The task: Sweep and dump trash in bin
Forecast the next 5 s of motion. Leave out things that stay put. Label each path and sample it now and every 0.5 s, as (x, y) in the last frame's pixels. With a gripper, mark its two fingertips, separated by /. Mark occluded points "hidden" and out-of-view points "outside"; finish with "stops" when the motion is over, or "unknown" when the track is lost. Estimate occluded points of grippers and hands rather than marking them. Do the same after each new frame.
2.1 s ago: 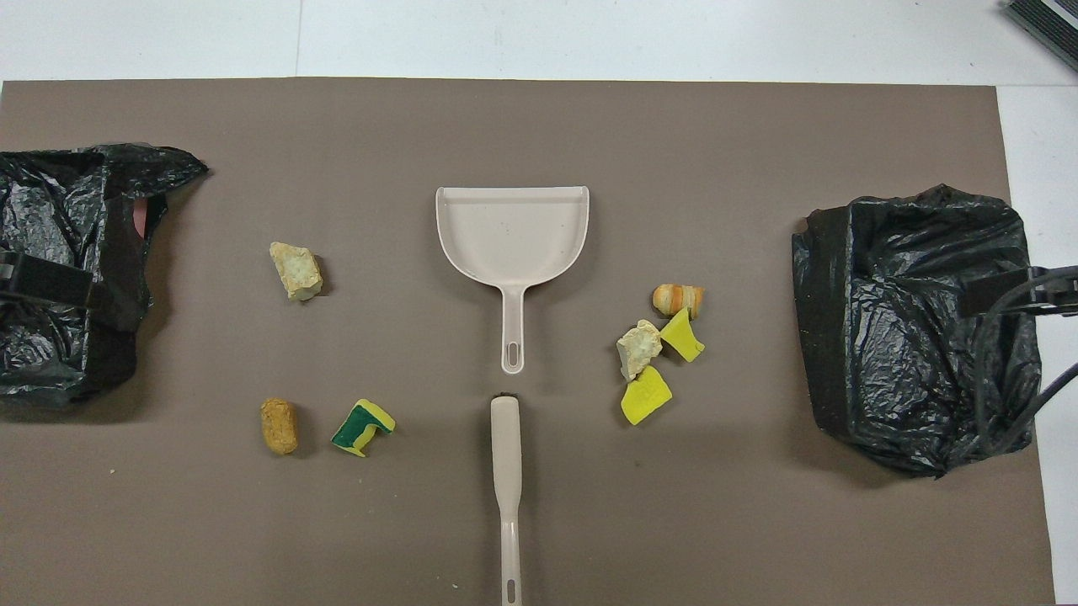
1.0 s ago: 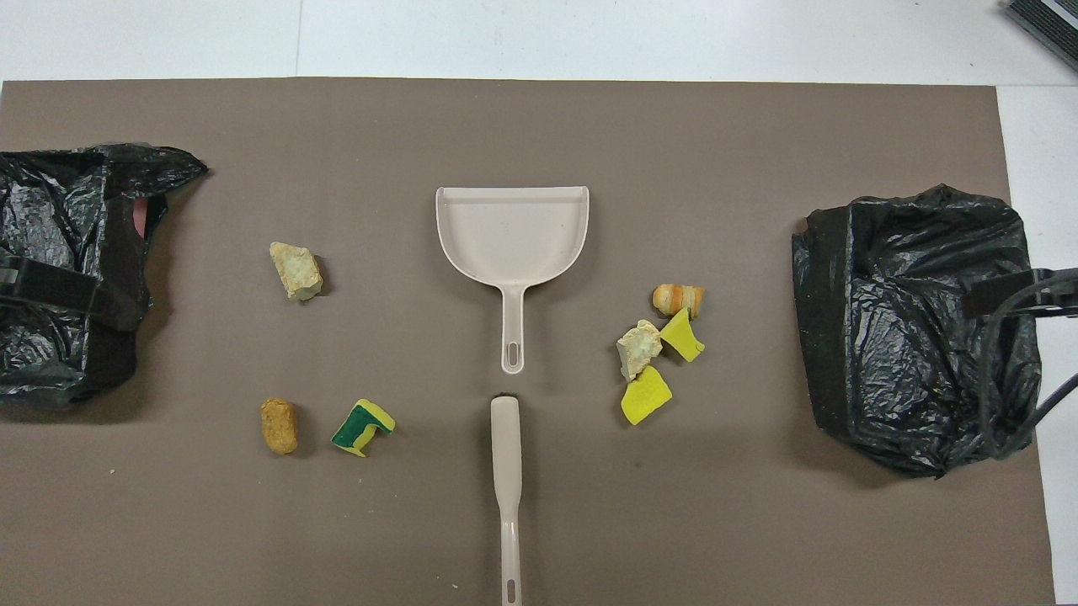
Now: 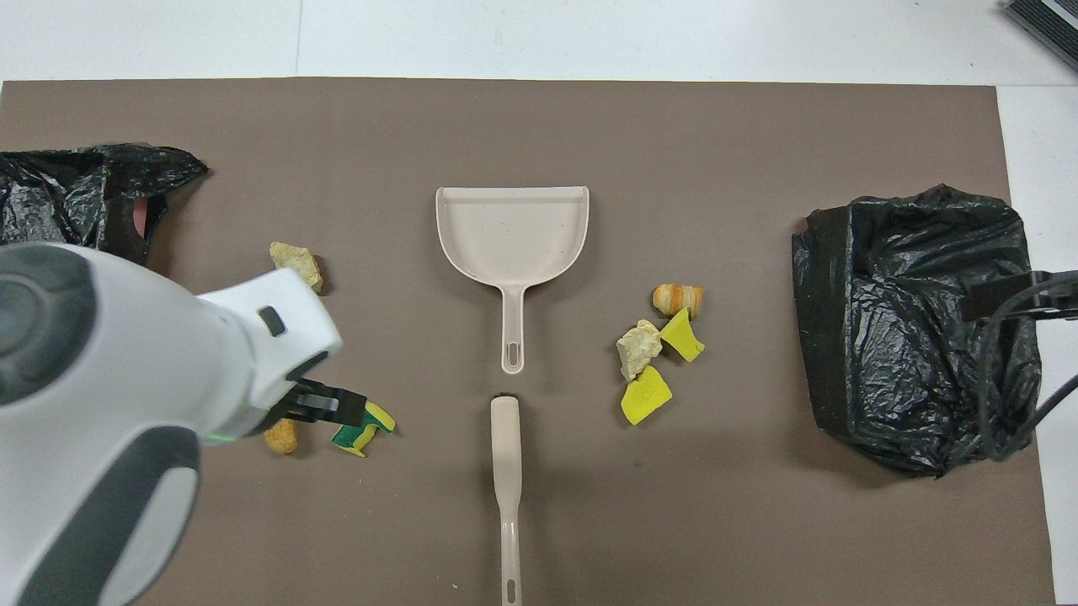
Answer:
beige hand brush: (507, 500) (507, 500) (507, 500) (509, 501) (514, 503) (472, 482) (355, 376) (281, 281) (237, 224) (222, 233) (229, 291)
pale bread wedge with striped crust: (296, 271) (296, 271) (296, 271) (296, 271) (296, 271) (296, 271) (296, 271) (296, 271) (296, 271) (299, 276) (313, 307)
robot's left gripper: (340, 407)/(252, 391) (471, 497)/(395, 485) (536, 568)/(470, 557) (536, 559)/(475, 552) (517, 556)/(495, 553) (487, 534)/(469, 533) (352, 430)/(331, 427) (246, 326)/(228, 317) (201, 254)/(187, 241) (170, 255)/(162, 239) (175, 312)/(170, 296)
robot's right gripper: (1065, 307)/(969, 308) (1064, 308)/(968, 310) (1064, 310)/(968, 312) (1058, 310)/(962, 312) (1056, 313)/(960, 316) (1051, 320)/(956, 324) (911, 307)/(819, 311) (663, 284)/(588, 280) (543, 299)/(478, 293) (545, 309)/(484, 306) (528, 316)/(502, 316)

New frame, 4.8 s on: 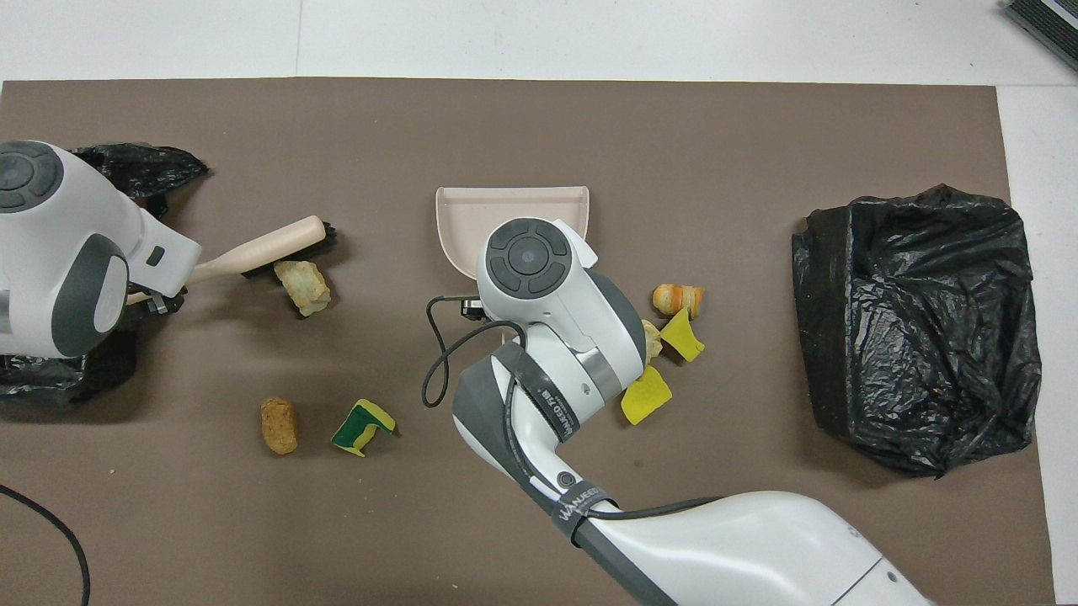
beige dustpan: (512, 253) (512, 251) (514, 264) (522, 332) (511, 382) (493, 400) (488, 402) (488, 402) (492, 401) (503, 393) (608, 337)
beige hand brush: (222, 268) (241, 336) (245, 389) (207, 421) (204, 450) (271, 453) (361, 449) (426, 446) (386, 426) (380, 425) (390, 445)
pale bread wedge with striped crust: (303, 286) (332, 346) (349, 379) (349, 376) (349, 374) (358, 374) (407, 368) (470, 357) (475, 358) (487, 350) (596, 293)
golden brown nugget: (278, 426) (278, 426) (278, 426) (278, 426) (278, 426) (315, 421) (396, 416) (460, 413) (454, 414) (461, 405) (555, 349)
green and yellow sponge piece: (362, 428) (362, 428) (362, 428) (362, 428) (362, 428) (374, 428) (429, 435) (479, 445) (482, 444) (491, 436) (582, 387)
robot's left gripper: (175, 289)/(169, 273) (188, 360)/(183, 344) (191, 425)/(181, 409) (166, 478)/(144, 471) (198, 506)/(175, 508) (277, 497)/(257, 501) (370, 496)/(351, 497) (426, 504)/(407, 502) (396, 479)/(377, 479) (386, 478)/(366, 477) (394, 500)/(374, 499)
robot's right gripper: (538, 315)/(494, 314) (525, 316)/(504, 316) (591, 332)/(571, 344) (631, 356)/(624, 378) (590, 373)/(589, 396) (566, 390)/(565, 412) (567, 391)/(566, 413) (567, 391)/(566, 413) (570, 390)/(569, 412) (579, 383)/(577, 405) (704, 339)/(700, 363)

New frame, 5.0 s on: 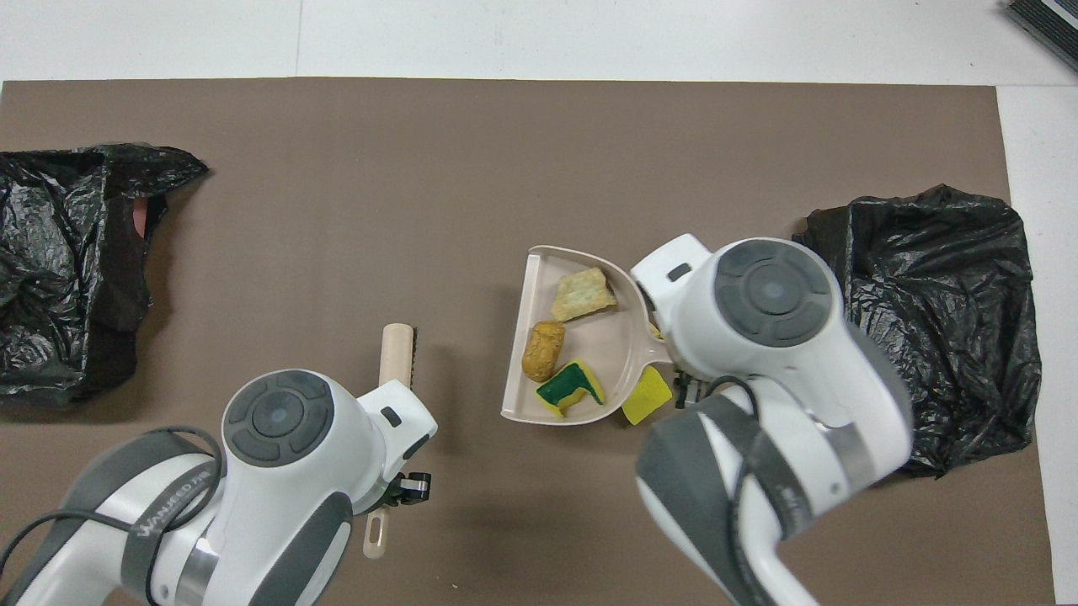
beige dustpan: (595, 338) (827, 320) (998, 340) (1003, 364) (1015, 379) (1026, 366) (1015, 349) (1002, 337) hidden hidden (746, 325)
beige hand brush: (387, 439) (434, 530) (459, 548) (465, 552) stops
pale bread wedge with striped crust: (583, 295) (815, 273) (973, 293) (956, 312) (954, 325) (895, 304) (873, 296) (873, 296) (873, 296) hidden hidden
golden brown nugget: (542, 350) (768, 333) (929, 356) (902, 369) (895, 371) (905, 374) stops
green and yellow sponge piece: (569, 387) (795, 377) (964, 390) (985, 404) (1008, 411) (1010, 391) (984, 378) (960, 372) hidden hidden hidden
robot's left gripper: (393, 496)/(372, 495) (432, 594)/(412, 591) outside outside (494, 583)/(426, 580) (402, 437)/(325, 428) (286, 307)/(198, 292) (154, 304)/(53, 289) (121, 306)/(18, 291) (117, 306)/(13, 291) (106, 305)/(2, 292)
robot's right gripper: (692, 340)/(688, 364) (955, 340)/(949, 367) outside outside outside outside outside outside outside outside (860, 384)/(840, 406)

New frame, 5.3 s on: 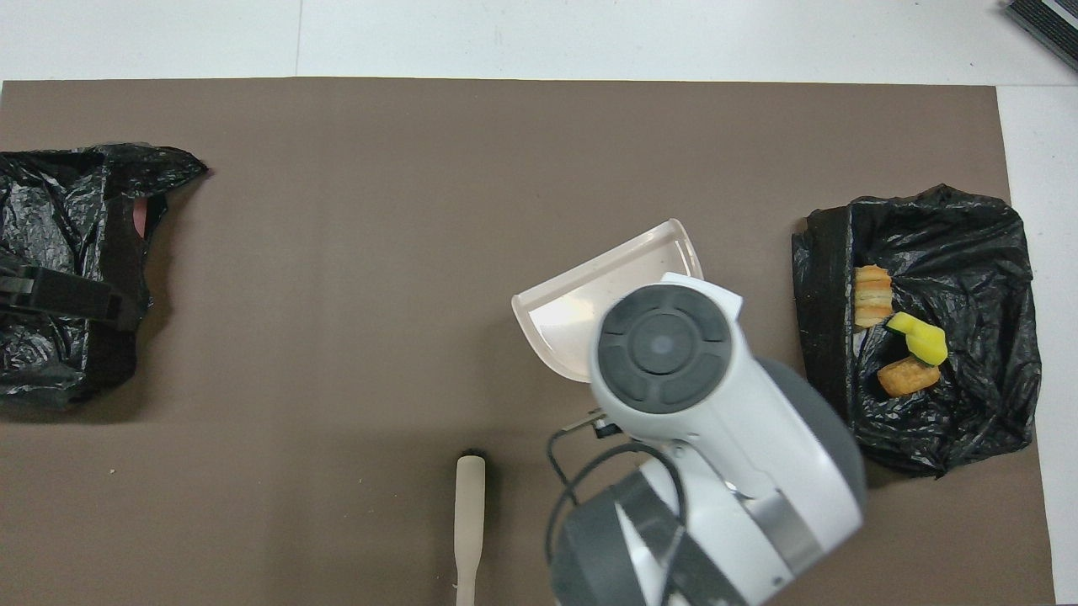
beige dustpan: (620, 315) (512, 276) (463, 261) (456, 266) (456, 266) (456, 266) (456, 266) (455, 262) (451, 252) (467, 287) (486, 327)
beige hand brush: (468, 554) (468, 554) (468, 554) (468, 554) hidden hidden (468, 554) (468, 554) (470, 556) (552, 502) (654, 435)
robot's left gripper: (106, 305)/(2, 292) (106, 305)/(2, 292) (107, 311)/(3, 297) (106, 296)/(2, 284) (260, 271)/(174, 259) (411, 295)/(338, 292) (485, 328)/(423, 331) (471, 334)/(443, 336) (434, 325)/(414, 319) (389, 341)/(377, 324) (401, 359)/(395, 339)
robot's right gripper: (680, 402)/(655, 412) (512, 351)/(488, 351) (467, 329)/(445, 329) (484, 318)/(428, 320) (502, 385)/(428, 391) (501, 550)/(427, 556) (498, 601)/(432, 604) (497, 601)/(438, 603) (480, 601)/(462, 602) (520, 570)/(501, 570) (662, 479)/(643, 481)

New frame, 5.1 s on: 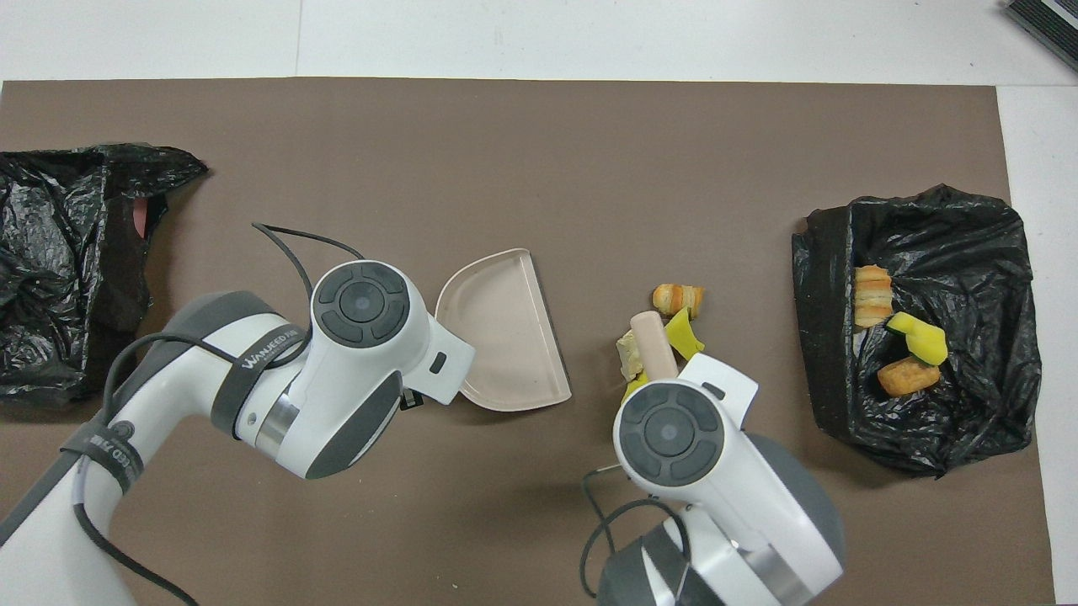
beige dustpan: (490, 337) (504, 366) (507, 379) (503, 385) (498, 387) (486, 391) (439, 381) (320, 353) (143, 319) (18, 284) (5, 297)
beige hand brush: (677, 419) (744, 372) (712, 381) (629, 413) (573, 429) (591, 430) (606, 460) (533, 521) (516, 519) stops
small orange-striped bread roll: (677, 298) (677, 298) (647, 310) (562, 334) (492, 349) (482, 349) (444, 334) (330, 303) (148, 268) (12, 229) hidden
cream lumpy bread chunk: (638, 348) (638, 348) (616, 362) (565, 383) (516, 392) (485, 390) (437, 377) (318, 350) (148, 323) (18, 292) hidden
triangular yellow sponge piece: (680, 335) (680, 335) (656, 345) (586, 357) (520, 362) (499, 364) (459, 355) (339, 327) (157, 290) (22, 264) hidden
squarish yellow sponge piece: (645, 396) (645, 396) (643, 398) (602, 417) (545, 440) (513, 441) (460, 420) (341, 397) (179, 364) (42, 329) hidden
robot's left gripper: (405, 369)/(399, 349) (424, 404)/(418, 384) (424, 417)/(417, 397) (417, 426)/(411, 406) (414, 425)/(409, 405) (400, 416)/(398, 395) (348, 384)/(350, 363) (213, 359)/(216, 336) (23, 351)/(21, 327) outside outside
robot's right gripper: (696, 455)/(677, 459) (781, 379)/(764, 385) (741, 395)/(725, 401) (656, 439)/(640, 444) (558, 464)/(541, 466) (624, 459)/(606, 462) (627, 498)/(608, 499) (554, 566)/(535, 567) (529, 559)/(511, 559) (528, 549)/(510, 550) (551, 534)/(496, 538)

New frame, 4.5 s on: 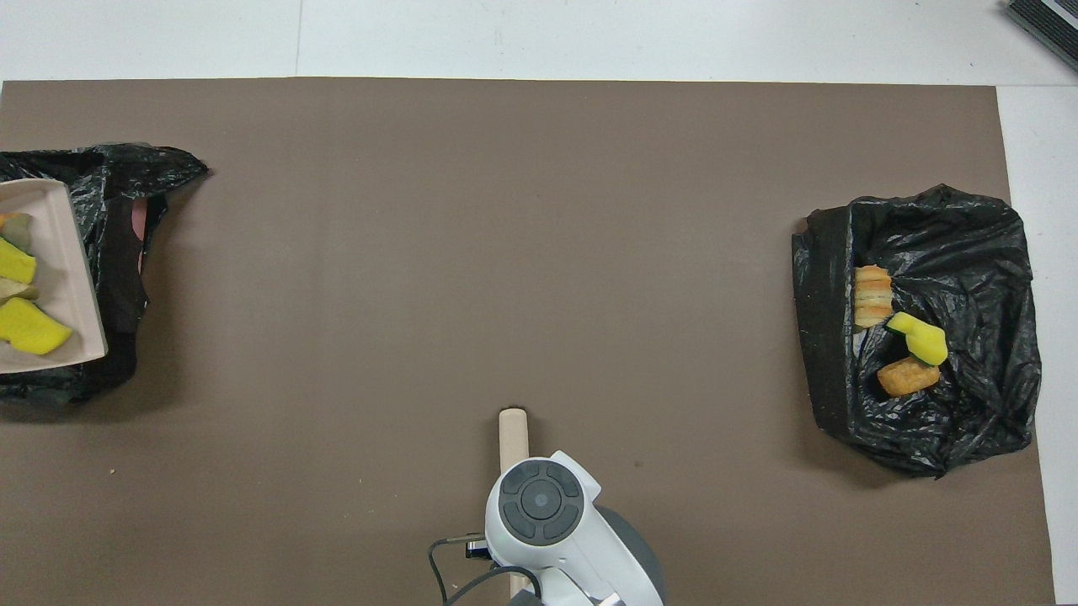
beige dustpan: (8, 281) (5, 298) (5, 278) hidden hidden (17, 271) (149, 251) (333, 235) (455, 246) (497, 246) (508, 250)
small orange-striped bread roll: (2, 226) hidden hidden (17, 268) (10, 268) hidden hidden (8, 268) stops
cream lumpy bread chunk: (8, 290) hidden hidden (12, 318) (10, 317) hidden (10, 316) hidden (10, 316) stops
squarish yellow sponge piece: (32, 327) hidden (8, 298) (47, 285) (47, 272) hidden hidden hidden (45, 269) stops
robot's left gripper: outside outside outside outside outside outside (5, 297)/outside (286, 311)/(265, 299) (448, 320)/(426, 317) (506, 313)/(485, 314) (528, 311)/(486, 312)
robot's right gripper: (528, 549)/(510, 550) (554, 531)/(495, 535) (574, 467)/(509, 469) (664, 350)/(595, 350) (876, 263)/(794, 263) (1036, 296)/(938, 297) (1042, 303)/(944, 304) (1039, 304)/(942, 304) stops

